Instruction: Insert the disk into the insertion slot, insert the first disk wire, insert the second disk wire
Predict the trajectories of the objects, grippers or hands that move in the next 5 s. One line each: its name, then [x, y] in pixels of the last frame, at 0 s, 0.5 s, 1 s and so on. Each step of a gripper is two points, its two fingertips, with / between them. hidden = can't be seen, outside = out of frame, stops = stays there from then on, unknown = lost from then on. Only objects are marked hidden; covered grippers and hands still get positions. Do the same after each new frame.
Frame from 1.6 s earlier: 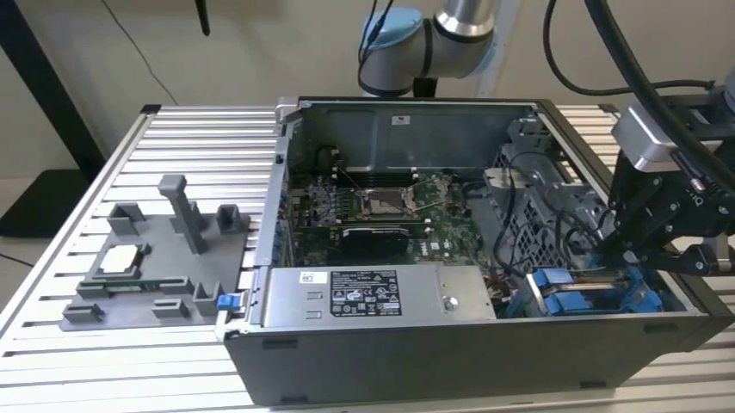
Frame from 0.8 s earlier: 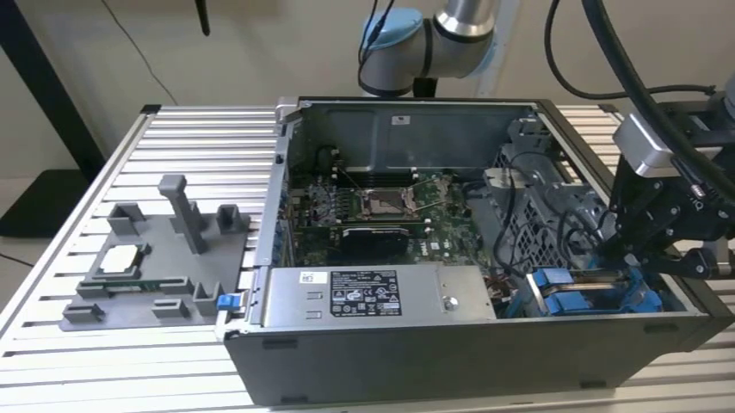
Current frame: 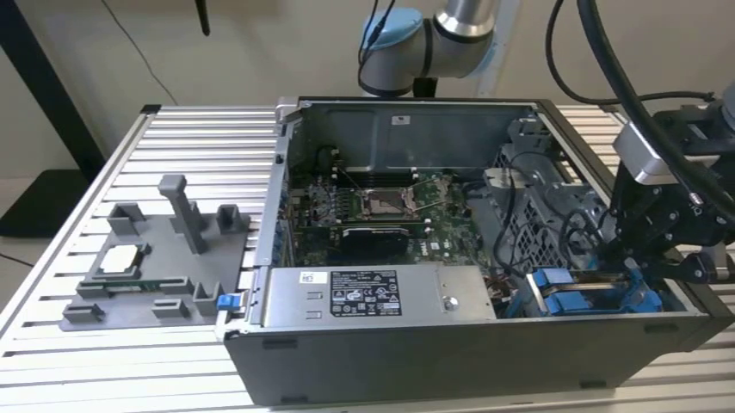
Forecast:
gripper: [611, 264]/[611, 264] [610, 265]/[610, 265] [609, 264]/[609, 264] [611, 264]/[611, 264] [611, 265]/[611, 265] [611, 265]/[611, 265] [610, 266]/[610, 266] [610, 267]/[610, 267] [610, 268]/[610, 268] [605, 264]/[612, 280] [599, 229]/[634, 304]

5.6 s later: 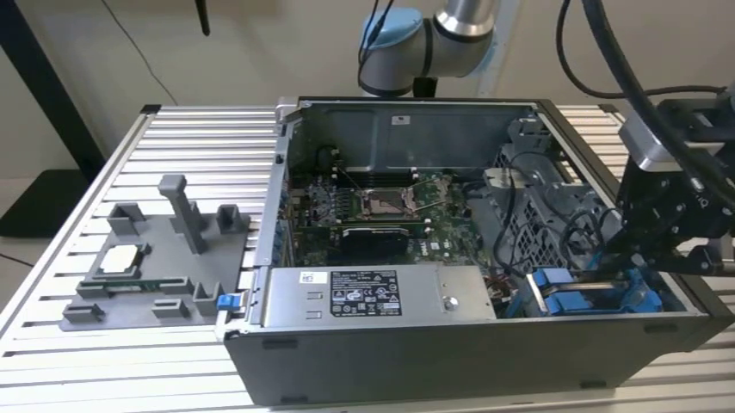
gripper: [607, 218]/[645, 293] [616, 206]/[656, 282] [623, 195]/[666, 272] [630, 186]/[675, 263] [636, 177]/[683, 255] [640, 171]/[688, 249] [641, 170]/[689, 248] [641, 170]/[689, 248] [641, 170]/[689, 248] [635, 166]/[682, 242] [637, 169]/[682, 242]

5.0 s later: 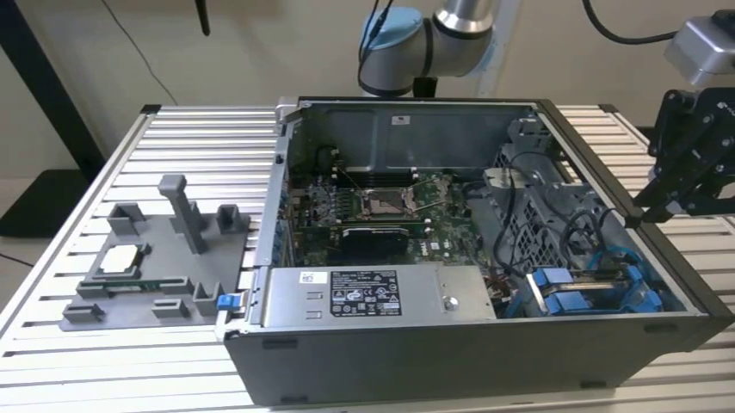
gripper: [637, 169]/[682, 242] [633, 171]/[676, 241] [628, 174]/[669, 243] [626, 177]/[666, 245] [626, 180]/[665, 248] [625, 182]/[664, 250] [635, 222]/[635, 222] [635, 222]/[635, 222] [635, 222]/[635, 222] [632, 216]/[632, 216] [624, 211]/[624, 211]

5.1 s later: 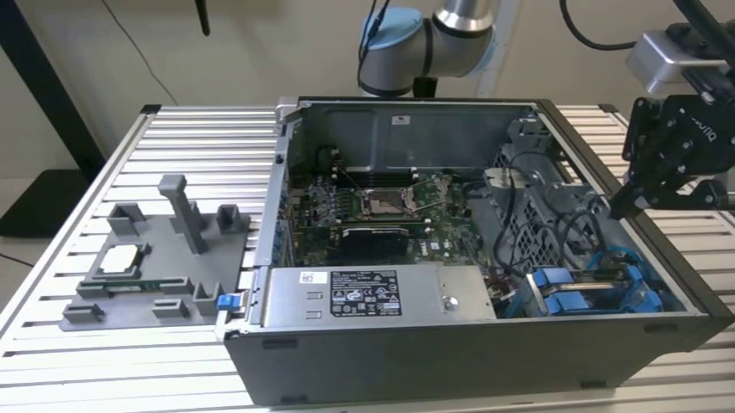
black disk cable: [586, 224] [581, 223] [576, 223] [572, 224] [568, 225] [567, 226] [564, 228] stops
gripper: [622, 210]/[622, 210] [611, 208]/[611, 208] [598, 206]/[598, 206] [585, 206]/[585, 206] [578, 207]/[578, 207] [574, 210]/[574, 210] [571, 213]/[571, 213] [568, 216]/[568, 216] stops

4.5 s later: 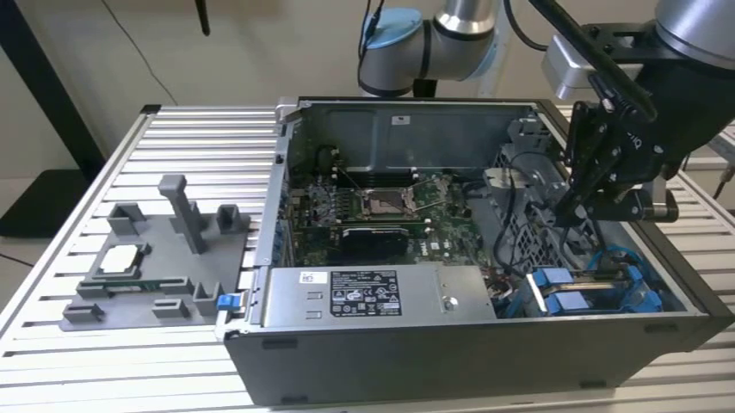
gripper: [566, 219]/[566, 219] [568, 220]/[568, 220] [574, 223]/[574, 223] [579, 226]/[579, 226] [583, 229]/[583, 229] [584, 231]/[584, 231] [584, 231]/[584, 231] [585, 233]/[585, 233] [589, 236]/[589, 236] [591, 240]/[591, 240] [594, 246]/[594, 246]

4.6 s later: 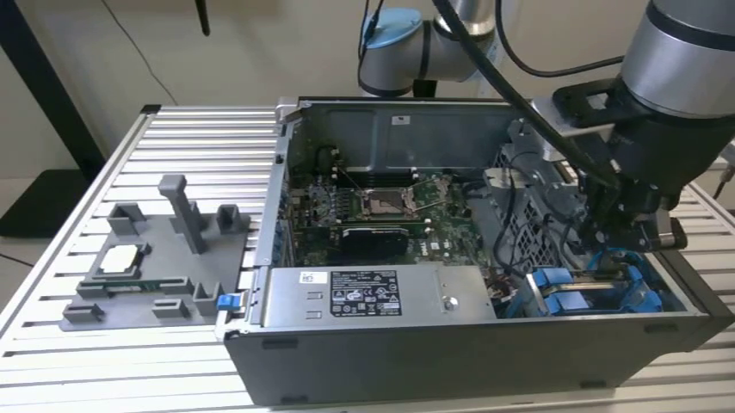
gripper: [591, 241]/[591, 241] [595, 248]/[595, 248] [599, 252]/[599, 252] [600, 255]/[600, 255] [600, 256]/[600, 256] [599, 258]/[599, 258] [597, 261]/[597, 261] [597, 263]/[597, 263] stops

